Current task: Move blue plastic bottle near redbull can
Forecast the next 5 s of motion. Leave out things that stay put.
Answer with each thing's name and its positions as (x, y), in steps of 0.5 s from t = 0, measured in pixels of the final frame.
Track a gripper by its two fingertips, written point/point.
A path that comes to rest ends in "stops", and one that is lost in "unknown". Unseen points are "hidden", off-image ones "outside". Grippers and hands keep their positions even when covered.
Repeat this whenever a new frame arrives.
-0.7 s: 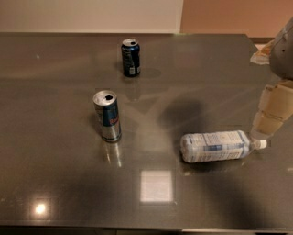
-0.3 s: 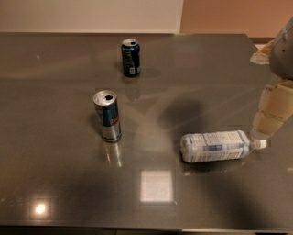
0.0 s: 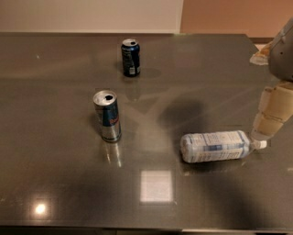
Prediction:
clear plastic bottle with blue and white label: (220, 146) (220, 146) (220, 146) (220, 146) (220, 146) (220, 146) (220, 148) (219, 147) (210, 141) (197, 137) (185, 134)
robot gripper: (251, 61)/(260, 138) (244, 72)/(260, 148) (238, 86)/(261, 162) (232, 97)/(260, 171) (227, 105)/(257, 177) (226, 115)/(252, 177) (228, 126)/(247, 169) (228, 131)/(242, 159) (219, 125)/(232, 152) (207, 119)/(219, 146) (193, 117)/(205, 144)

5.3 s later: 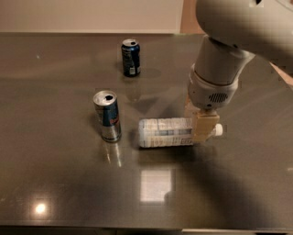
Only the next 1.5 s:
clear plastic bottle with blue and white label: (177, 132) (170, 131) (164, 130) (161, 129)
robot gripper: (185, 115)/(197, 140) (178, 115)/(190, 140) (173, 114)/(184, 139) (170, 113)/(181, 137)

